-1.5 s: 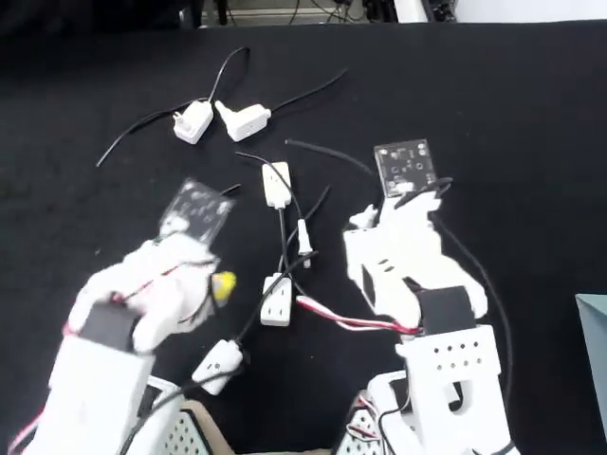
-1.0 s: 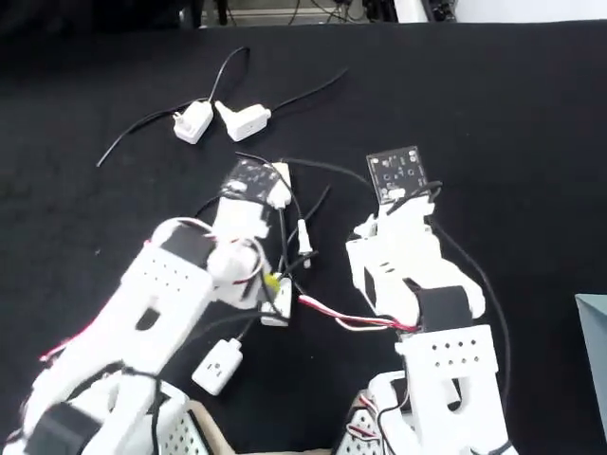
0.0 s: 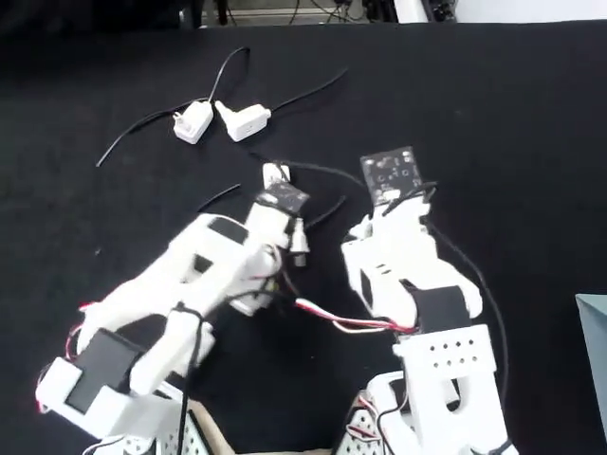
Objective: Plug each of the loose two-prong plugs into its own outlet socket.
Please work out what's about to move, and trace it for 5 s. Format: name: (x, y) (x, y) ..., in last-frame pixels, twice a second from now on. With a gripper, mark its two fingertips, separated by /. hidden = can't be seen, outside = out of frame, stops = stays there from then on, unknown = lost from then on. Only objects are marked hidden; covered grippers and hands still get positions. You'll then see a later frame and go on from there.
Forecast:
white outlet socket with black cord: (193, 348) (181, 341) (170, 334) (158, 327) (119, 312) (102, 312) stops
white outlet socket with black cord: (254, 292) (245, 287) (235, 282) (226, 277) (224, 277) (224, 277) (224, 277) (224, 277) (225, 277) (226, 278) (231, 282)
white two-prong plug with black cord: (361, 231) (358, 233) (355, 234) (352, 236) (319, 245) (259, 259) (224, 263) (218, 265) (217, 269) (216, 273) (218, 280)
left gripper: (272, 287)/(258, 273) (250, 289)/(235, 276) (227, 292)/(211, 279) (205, 294)/(188, 282) (149, 279)/(134, 263) (127, 278)/(115, 261) stops
right gripper: (349, 239)/(372, 229) (346, 241)/(369, 231) (344, 243)/(366, 232) (341, 246)/(363, 233) (310, 257)/(329, 240) (250, 270)/(267, 252) (216, 275)/(232, 257) (210, 277)/(227, 258) (209, 281)/(226, 262) (209, 285)/(226, 266) (212, 291)/(228, 272)

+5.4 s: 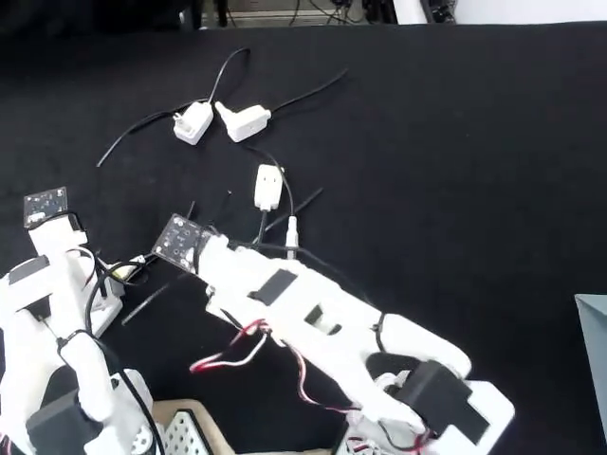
white outlet socket with black cord: (231, 286) (232, 286) hidden hidden hidden hidden hidden (246, 298) stops
white two-prong plug with black cord: (219, 286) (221, 292) hidden hidden hidden hidden hidden (237, 299) (237, 298) (233, 294) (229, 291)
right gripper: (212, 297)/(228, 278) (216, 303)/(230, 283) (211, 301)/(226, 282) (206, 299)/(222, 280) (207, 295)/(224, 276) (208, 294)/(225, 275) (213, 299)/(228, 280) (227, 307)/(236, 285) (235, 309)/(237, 286) (232, 306)/(234, 283) (228, 303)/(231, 280)

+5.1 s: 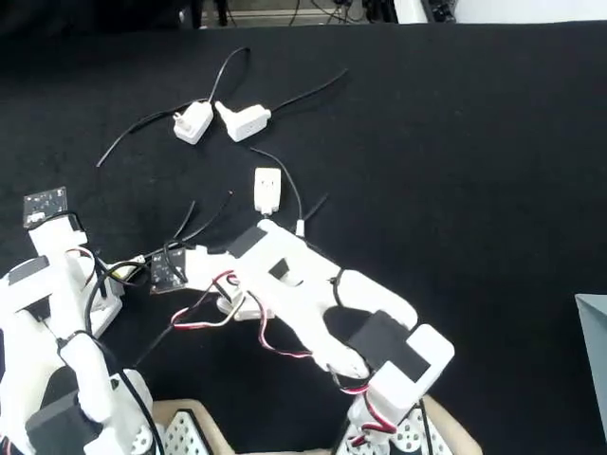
white outlet socket with black cord: (242, 297) (220, 287) (258, 211) (299, 155) (322, 135) stops
white outlet socket with black cord: (267, 191) (267, 191) (276, 187) (280, 186) (281, 186) (281, 186) (281, 186) (280, 187) (276, 203) (283, 260) (289, 266)
white two-prong plug with black cord: (300, 245) hidden (342, 290) (354, 286) (362, 283) (362, 283) (362, 283) hidden hidden hidden (361, 287)
white two-prong plug with black cord: (229, 290) (205, 282) (237, 191) (280, 132) (311, 112) (321, 107) hidden (320, 107) stops
right gripper: (228, 302)/(230, 280) (201, 296)/(208, 272) (231, 202)/(246, 183) (272, 142)/(292, 127) (301, 125)/(323, 113) (307, 129)/(338, 122) (288, 164)/(318, 156) (265, 179)/(299, 174) (260, 197)/(291, 189) (252, 254)/(278, 239) (333, 234)/(370, 229)

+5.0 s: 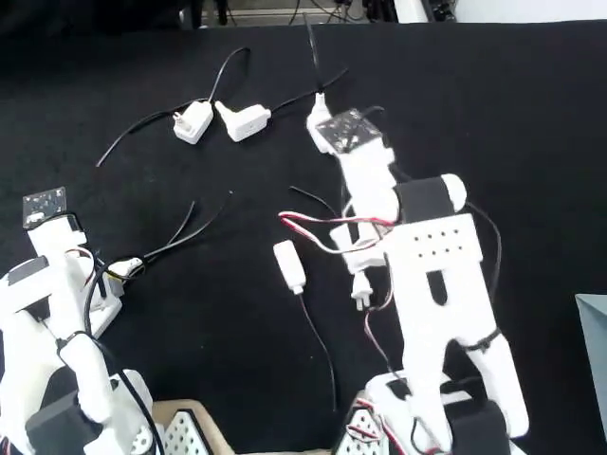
white two-prong plug with black cord: (361, 287) (361, 287) (361, 287) (363, 288) (360, 293) (345, 275) (328, 251) (297, 257) (258, 282) (233, 299) (237, 303)
left gripper: (118, 279)/(108, 263) (118, 279)/(108, 263) (118, 279)/(108, 263) (118, 279)/(108, 263) (118, 279)/(108, 263) (130, 250)/(101, 241) (146, 214)/(93, 214) (172, 213)/(115, 212) (206, 234)/(157, 227) (224, 249)/(183, 235) (231, 254)/(190, 236)
right gripper: (333, 234)/(370, 229) (335, 252)/(372, 246) (340, 274)/(373, 267) (344, 283)/(374, 277) (347, 286)/(372, 282) (334, 275)/(357, 268) (318, 260)/(341, 249) (289, 269)/(310, 256) (251, 295)/(270, 279) (226, 311)/(244, 294) (228, 312)/(246, 295)

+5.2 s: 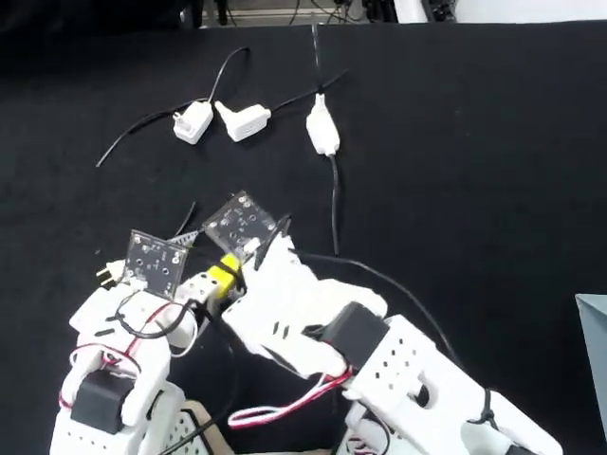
white outlet socket with black cord: hidden hidden (289, 266) (282, 270) (275, 274) (270, 276) (269, 276) (269, 276) (260, 281) (254, 278) (254, 269)
white two-prong plug with black cord: (238, 304) (321, 267) (403, 229) hidden hidden hidden hidden hidden hidden hidden hidden
left gripper: (234, 256)/(193, 236) (238, 248)/(194, 231) (242, 241)/(196, 227) (245, 244)/(199, 245) (248, 248)/(201, 263) (260, 250)/(212, 271) (284, 249)/(236, 266) (289, 248)/(238, 270) (287, 249)/(239, 271) (285, 254)/(242, 265) (284, 261)/(249, 251)
right gripper: (229, 312)/(248, 295) (308, 269)/(330, 261) (388, 227)/(413, 227) (383, 232)/(407, 231) (378, 238)/(402, 235) (375, 241)/(398, 238) stops

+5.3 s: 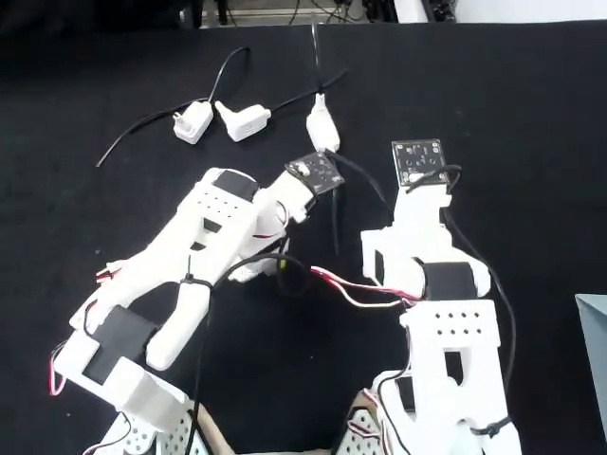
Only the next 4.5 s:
white two-prong plug with black cord: hidden hidden (339, 249) (275, 249) (267, 245) (270, 248) (271, 251) (271, 251) (267, 252) (265, 252)
left gripper: (284, 264)/(253, 243) (267, 237)/(240, 224) (177, 249)/(153, 245) (130, 258)/(109, 254) (129, 258)/(108, 254) (129, 258)/(108, 254) (129, 258)/(108, 254) (129, 258)/(108, 254) (134, 257)/(111, 253) (159, 254)/(123, 250)
right gripper: (374, 242)/(397, 239) (374, 242)/(397, 239) (327, 253)/(350, 245) (265, 259)/(286, 245) (255, 253)/(277, 239) (258, 254)/(280, 241) (259, 257)/(281, 243) (257, 257)/(279, 244) (255, 258)/(276, 244) (253, 260)/(274, 245)

